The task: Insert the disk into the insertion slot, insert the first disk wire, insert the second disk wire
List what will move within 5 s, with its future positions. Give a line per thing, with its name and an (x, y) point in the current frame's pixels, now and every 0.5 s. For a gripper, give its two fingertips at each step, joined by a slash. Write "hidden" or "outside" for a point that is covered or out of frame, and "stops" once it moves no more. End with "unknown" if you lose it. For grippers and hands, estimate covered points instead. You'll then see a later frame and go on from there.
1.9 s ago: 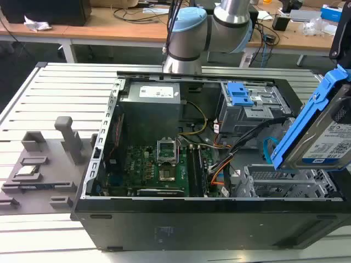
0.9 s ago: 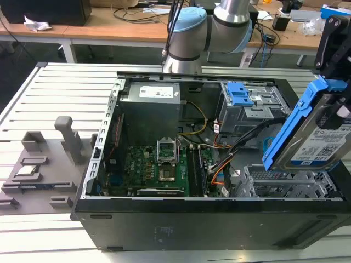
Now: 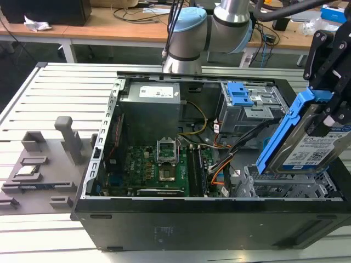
hard disk in blue caddy: (313, 136) (310, 138) (308, 139) (306, 141) (304, 142) (301, 144) (300, 147) (297, 150) (295, 153) (291, 158) (287, 163)
black Robotiq gripper: (313, 125)/(316, 133) (309, 128)/(313, 136) (306, 130)/(310, 137) (304, 131)/(308, 138) (301, 132)/(305, 140) (299, 134)/(303, 142) (297, 137)/(301, 144) (295, 140)/(299, 148) (293, 143)/(297, 151) (289, 148)/(293, 156) (286, 152)/(289, 160)

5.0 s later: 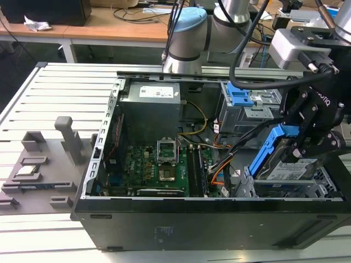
hard disk in blue caddy: (287, 163) (278, 177) (272, 186) (271, 189) (269, 191) stops
black Robotiq gripper: (286, 152)/(289, 160) (282, 150)/(290, 162) (280, 148)/(290, 162) (281, 149)/(288, 159) (281, 149)/(286, 156) (283, 149)/(286, 154) (290, 149)/(293, 153) (296, 148)/(300, 153) (297, 146)/(301, 152) (295, 145)/(299, 150) (292, 143)/(297, 149)

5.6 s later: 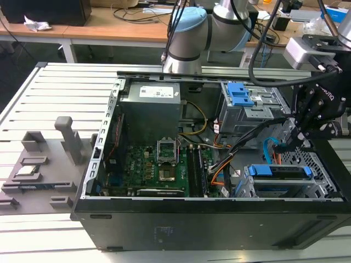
black power plug with red and orange wires: (281, 151) (281, 151) (281, 151) (281, 151) (281, 151) (281, 151) (281, 152) (282, 154) (286, 160) (287, 162) (287, 164)
black Robotiq gripper: (289, 141)/(294, 147) (287, 139)/(295, 149) (285, 140)/(293, 150) (284, 141)/(292, 152) (284, 143)/(291, 152) (285, 145)/(290, 152) (286, 146)/(290, 152) (288, 150)/(291, 155) (292, 158)/(296, 163) (293, 162)/(296, 166) (293, 164)/(297, 168)

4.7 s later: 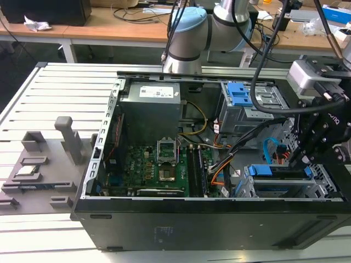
black Robotiq gripper: (293, 163)/(297, 168) (293, 164)/(297, 168) (293, 164)/(297, 168) (293, 164)/(296, 169) (292, 165)/(295, 169) (292, 165)/(295, 170) (291, 166)/(294, 170) (291, 167)/(294, 172) (293, 159)/(298, 165) (297, 151)/(302, 158) (302, 146)/(306, 151)

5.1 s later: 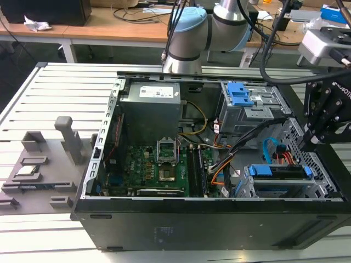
black Robotiq gripper: (303, 145)/(307, 150) (303, 145)/(307, 150) (302, 143)/(308, 151) (300, 141)/(308, 152) (291, 140)/(300, 151) (282, 141)/(290, 151) (277, 142)/(285, 153) (275, 144)/(282, 154) (276, 146)/(281, 153) stops

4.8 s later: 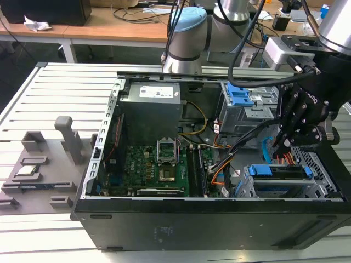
blue SATA data cable: (270, 147) (270, 148) (271, 150) (272, 152) (273, 153) stops
black Robotiq gripper: (277, 147)/(280, 152) (278, 149)/(281, 154) (279, 152)/(282, 157) (280, 157)/(283, 162) (281, 159)/(284, 164) (281, 162)/(285, 167) (281, 163)/(285, 168) (281, 164)/(284, 169) stops

